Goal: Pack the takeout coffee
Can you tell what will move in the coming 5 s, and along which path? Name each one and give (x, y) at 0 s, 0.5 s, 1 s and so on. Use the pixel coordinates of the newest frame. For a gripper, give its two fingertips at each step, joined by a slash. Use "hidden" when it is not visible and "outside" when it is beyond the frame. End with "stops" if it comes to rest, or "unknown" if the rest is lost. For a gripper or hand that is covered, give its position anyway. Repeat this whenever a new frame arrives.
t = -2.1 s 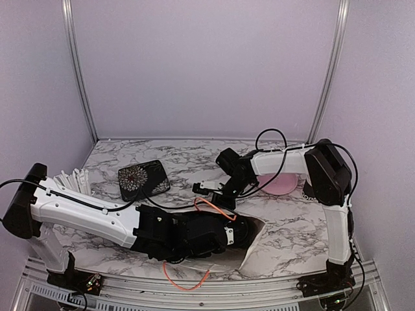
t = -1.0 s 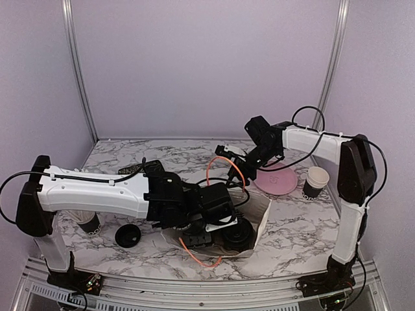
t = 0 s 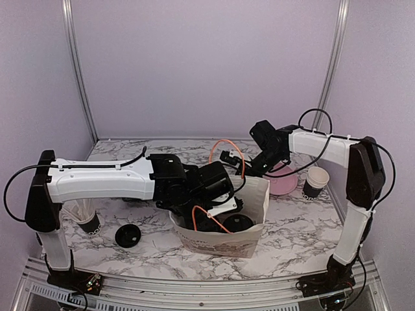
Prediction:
robot's left gripper: (203, 214)/(209, 236) (204, 209)/(213, 237) (211, 200)/(222, 230) (219, 173)/(232, 205) (217, 142)/(234, 174) (152, 107)/(180, 126) (92, 165)/(110, 168) (73, 185)/(89, 183) (69, 186)/(84, 184) (69, 187)/(82, 185) (70, 186)/(80, 185)
robot's right gripper: (233, 193)/(234, 182) (233, 193)/(235, 183) (234, 193)/(235, 183) (236, 186)/(238, 176) (244, 170)/(247, 161) (264, 148)/(269, 138) (274, 162)/(281, 151) (272, 161)/(279, 150) stops

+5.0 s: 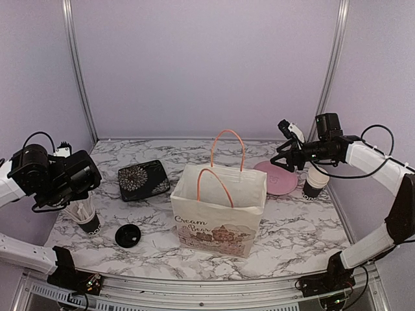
white wrapped straw: (80, 198) (80, 198) (80, 188) (107, 157) (156, 124) (202, 144) (233, 183) hidden hidden hidden hidden
robot's left gripper: (70, 186)/(80, 185) (75, 187)/(75, 187) (75, 167)/(75, 167) (101, 130)/(101, 130) (144, 90)/(144, 90) (196, 109)/(196, 109) (237, 158)/(237, 158) (222, 153)/(232, 155) (124, 142)/(136, 143) (102, 176)/(115, 180) (93, 190)/(106, 194)
robot's right gripper: (272, 161)/(278, 151) (272, 161)/(277, 151) (272, 161)/(277, 151) (272, 161)/(277, 151) (272, 162)/(278, 152) (271, 164)/(277, 154) (271, 165)/(277, 155) (271, 165)/(277, 155) (271, 166)/(276, 156) (270, 170)/(276, 160) (269, 172)/(274, 162)

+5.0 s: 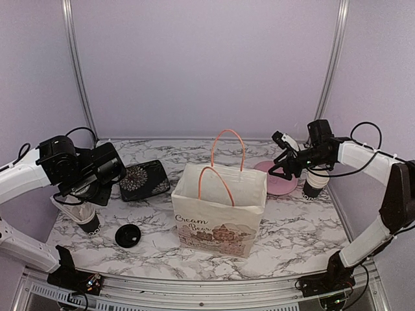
white paper bag with orange handles: (219, 211) (219, 211) (219, 211) (219, 211) (219, 211) (219, 211) (219, 211) (219, 211) (219, 211) (222, 211) (227, 211)
white wrapped straw: (86, 198) (86, 198) (89, 188) (110, 157) (145, 121) (171, 120) (197, 146) (171, 98) (203, 155) (235, 190) hidden
robot's left gripper: (92, 190)/(105, 194) (94, 190)/(94, 190) (94, 164)/(95, 164) (100, 133)/(100, 133) (138, 100)/(138, 100) (146, 88)/(146, 88) (181, 123)/(181, 123) (140, 66)/(140, 66) (187, 126)/(187, 126) (233, 172)/(233, 172) (228, 170)/(236, 172)
robot's right gripper: (269, 172)/(274, 163) (268, 174)/(273, 164) (266, 176)/(270, 167) (265, 178)/(270, 168) (265, 179)/(270, 169) (265, 182)/(269, 172) (265, 183)/(269, 173) stops

